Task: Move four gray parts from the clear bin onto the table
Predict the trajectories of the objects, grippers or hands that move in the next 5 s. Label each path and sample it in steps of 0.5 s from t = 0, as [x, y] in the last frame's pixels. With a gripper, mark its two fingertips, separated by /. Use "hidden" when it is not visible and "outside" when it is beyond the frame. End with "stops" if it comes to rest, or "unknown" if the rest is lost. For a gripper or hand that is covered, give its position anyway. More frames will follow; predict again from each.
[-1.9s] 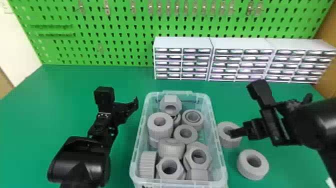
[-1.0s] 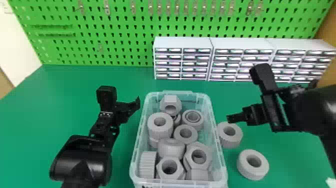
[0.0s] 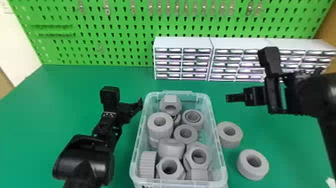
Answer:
robot's right gripper: [227, 98]/[243, 96] [210, 89]/[225, 86] [192, 92]/[206, 87] [172, 93]/[186, 87] [159, 95]/[172, 89] [156, 96]/[169, 89] [155, 102]/[168, 96] [159, 111]/[172, 105] [161, 113]/[174, 107] [156, 112]/[172, 105] [157, 115]/[175, 108]

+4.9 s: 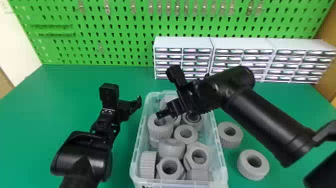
gray ribbed gear: [160, 126] [160, 126] [160, 126] [160, 126] [161, 125] [162, 126] [161, 124] [161, 119] [160, 115] [165, 111] [171, 103]
robot's left gripper: [118, 93]/[141, 96] [119, 93]/[142, 96] [113, 96]/[136, 99] [110, 96]/[133, 98] [109, 95]/[133, 97] [109, 96]/[132, 98] [108, 98]/[131, 99] [107, 99]/[131, 100] [106, 101]/[130, 102] stops
robot's right gripper: [157, 115]/[175, 107] [156, 115]/[174, 109] [157, 117]/[176, 111] [160, 118]/[178, 113] [163, 119]/[174, 116] [165, 121]/[171, 120] [165, 119]/[171, 118] [163, 115]/[169, 114] [163, 110]/[169, 108] [169, 105]/[174, 104] [175, 97]/[181, 95]

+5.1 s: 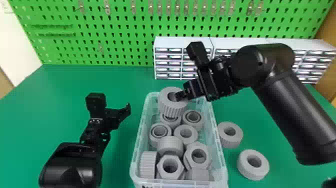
gray ribbed gear: [173, 102] [184, 100] [195, 98] [213, 98] [230, 100] [245, 103] [261, 110] [263, 120] [263, 130] [264, 135] [265, 139]
robot's right gripper: [177, 96]/[183, 95] [189, 95]/[195, 93] [200, 93]/[206, 92] [219, 94]/[225, 93] [235, 95]/[242, 95] [252, 100]/[260, 100] [268, 107]/[276, 108] [278, 117]/[286, 119] [270, 129]/[277, 130] [272, 133]/[279, 135] [272, 137]/[280, 139]

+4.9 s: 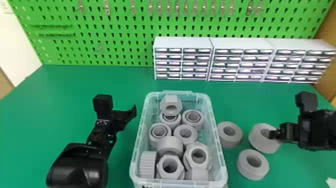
gray ribbed gear: [265, 138] [265, 142] [265, 145] [265, 148] [263, 147] stops
robot's right gripper: [272, 136]/[280, 138] [272, 140]/[280, 142] [272, 143]/[279, 145] [271, 146]/[279, 148] [267, 145]/[283, 149] [262, 138]/[278, 142] [259, 123]/[275, 126] [240, 110]/[255, 110] [224, 103]/[238, 103] [208, 97]/[222, 95] [192, 101]/[205, 97]

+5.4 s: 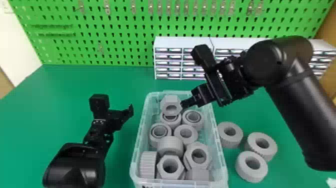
robot's left gripper: [109, 104]/[132, 105] [108, 105]/[131, 106] [107, 106]/[130, 107] [105, 105]/[128, 107] [102, 104]/[125, 105] [100, 103]/[123, 104] [100, 104]/[123, 105] [97, 104]/[121, 105] [95, 101]/[118, 103] [89, 100]/[113, 102] [88, 101]/[112, 103]
robot's right gripper: [183, 105]/[196, 100] [178, 117]/[190, 111] [177, 123]/[189, 116] [175, 134]/[187, 126] [175, 138]/[187, 130] [179, 146]/[191, 138] [179, 150]/[191, 142] [179, 145]/[191, 138] [179, 145]/[191, 138] [179, 148]/[191, 140] [181, 152]/[193, 144]

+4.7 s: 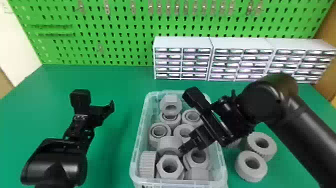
gray treaded wheel: [170, 148] [170, 148] [170, 148] [165, 148] [160, 147] stops
gray hex nut: [197, 156] [197, 156] [198, 156] [198, 155] [197, 155] [197, 154] [196, 145] [188, 137] [191, 119] [202, 110] [217, 104]
robot's right gripper: [181, 151]/[192, 143] [181, 155]/[192, 147] [182, 157]/[193, 149] [189, 159]/[200, 151] [190, 159]/[198, 154] [192, 155]/[195, 153] [189, 146]/[192, 144] [182, 138]/[185, 136] [182, 121]/[186, 119] [195, 101]/[199, 100] [210, 94]/[213, 93]

